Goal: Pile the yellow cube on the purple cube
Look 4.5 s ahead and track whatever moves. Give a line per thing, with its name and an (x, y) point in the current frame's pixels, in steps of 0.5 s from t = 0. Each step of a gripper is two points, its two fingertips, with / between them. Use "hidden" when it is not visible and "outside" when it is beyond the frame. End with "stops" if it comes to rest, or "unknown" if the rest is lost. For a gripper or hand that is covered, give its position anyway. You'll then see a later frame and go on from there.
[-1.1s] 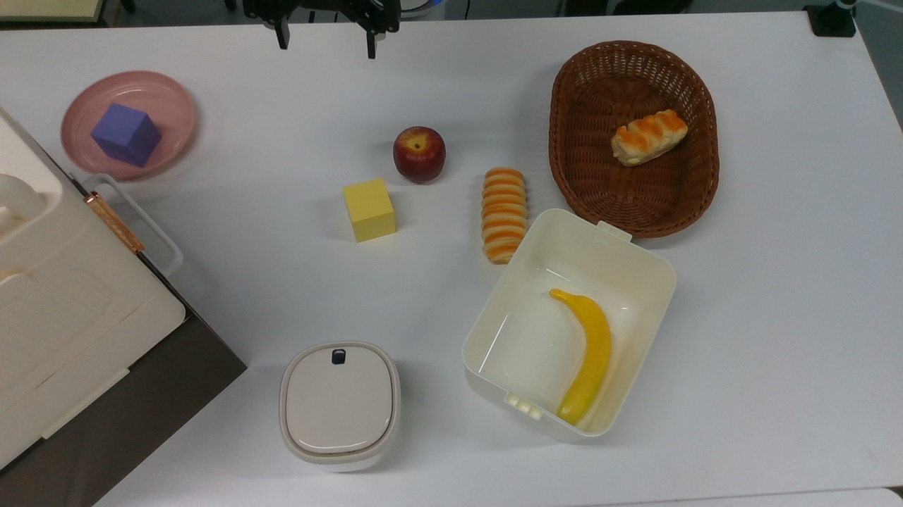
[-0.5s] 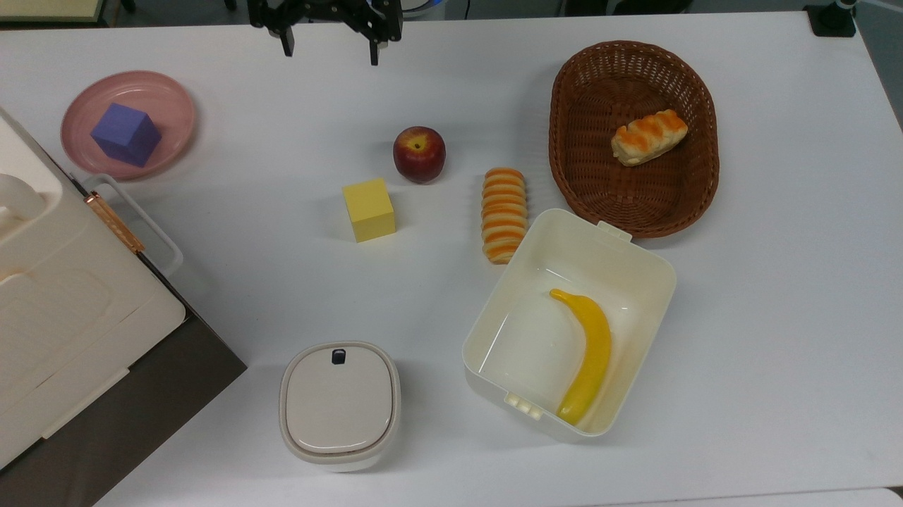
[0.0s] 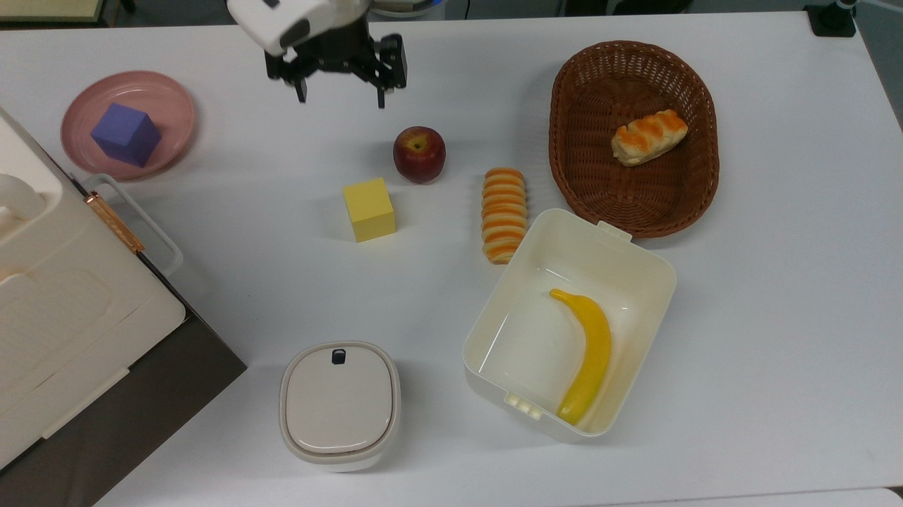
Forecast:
yellow cube: (370, 210) (370, 210) (367, 211) (358, 217) (299, 185) (189, 123) (124, 103) (109, 111) stops
gripper: (306, 96)/(378, 101) (315, 145)/(380, 144) (325, 198)/(384, 194) (339, 214)/(375, 211) (293, 184)/(330, 185) (174, 114)/(212, 122) (100, 84)/(137, 91) (94, 101)/(137, 108) (67, 92)/(132, 103) (119, 91)/(189, 106)

